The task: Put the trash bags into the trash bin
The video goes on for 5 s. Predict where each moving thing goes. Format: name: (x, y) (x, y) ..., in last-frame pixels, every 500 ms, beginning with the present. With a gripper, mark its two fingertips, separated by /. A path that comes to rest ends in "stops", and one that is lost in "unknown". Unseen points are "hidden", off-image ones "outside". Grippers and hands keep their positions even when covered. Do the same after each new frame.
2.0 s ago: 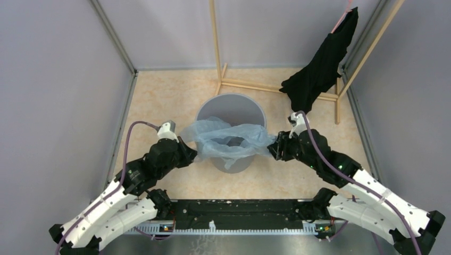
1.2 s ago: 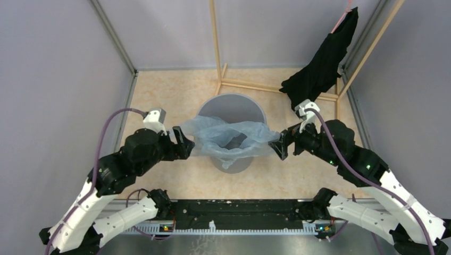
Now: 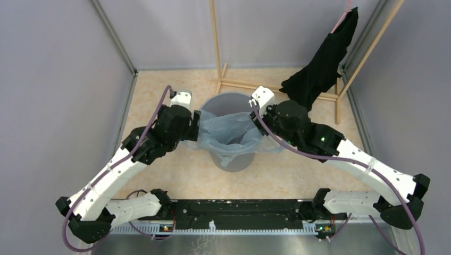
translucent blue trash bag: (230, 136) (231, 131) (232, 128) (232, 124) (231, 125) (231, 126) (232, 126) (233, 128) stops
robot's left gripper: (171, 123)/(193, 127) (175, 115)/(191, 117) (183, 103)/(191, 104) (186, 91)/(190, 91) (191, 105)/(196, 104) (177, 123)/(193, 120) (169, 131)/(187, 126) (195, 153)/(197, 151) (202, 155)/(202, 155) (197, 159)/(202, 156) (190, 154)/(198, 149)
robot's right gripper: (253, 118)/(259, 111) (258, 105)/(260, 104) (262, 101)/(264, 100) (266, 96)/(266, 96) (262, 107)/(263, 107) (263, 110)/(276, 108) (272, 117)/(289, 115) (267, 140)/(270, 140) (264, 139)/(265, 139) (267, 141)/(274, 141) (280, 101)/(297, 99)

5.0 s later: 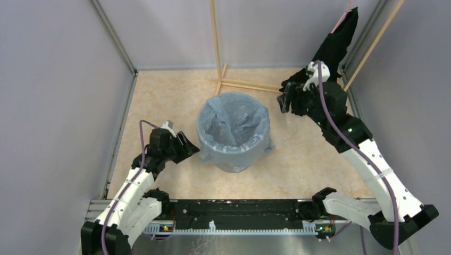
translucent blue trash bag: (234, 130) (234, 130) (231, 128) (229, 129) (229, 128) (229, 127) (230, 127) (230, 127) (231, 127) (231, 127) (217, 132)
grey trash bin: (233, 132) (232, 131) (231, 130) (229, 132) (229, 132) (229, 131) (230, 130) (230, 130) (230, 130) (230, 130) (216, 135)
robot's left gripper: (190, 154)/(198, 149) (192, 155)/(201, 150) (190, 154)/(200, 149) (186, 150)/(197, 145) (187, 150)/(197, 146) (189, 151)/(199, 147) (185, 149)/(194, 144) (185, 147)/(195, 142) (188, 153)/(200, 145) (165, 136)/(180, 128) (141, 126)/(158, 118)
robot's right gripper: (277, 98)/(294, 96) (226, 122)/(231, 118) (216, 127)/(223, 122) (221, 128)/(235, 117) (219, 151)/(230, 140) (216, 153)/(228, 143) (209, 129)/(225, 119) (213, 132)/(228, 121) (225, 102)/(245, 90) (241, 98)/(258, 93) (224, 118)/(237, 115)

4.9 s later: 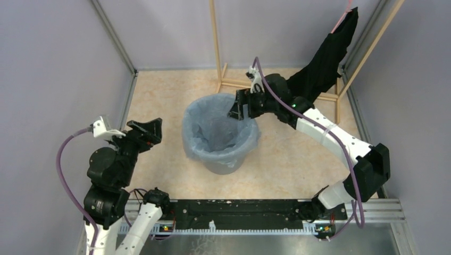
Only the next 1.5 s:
translucent blue trash bag: (221, 130) (195, 145) (190, 150) (190, 150)
grey trash bin: (220, 133) (194, 147) (188, 151) (188, 151)
robot's left gripper: (142, 126)/(159, 118) (134, 129)/(152, 121) (124, 125)/(144, 117) (102, 99)/(128, 92)
robot's right gripper: (228, 115)/(241, 112) (203, 128)/(216, 124) (201, 122)/(218, 112) (279, 82)/(307, 71)

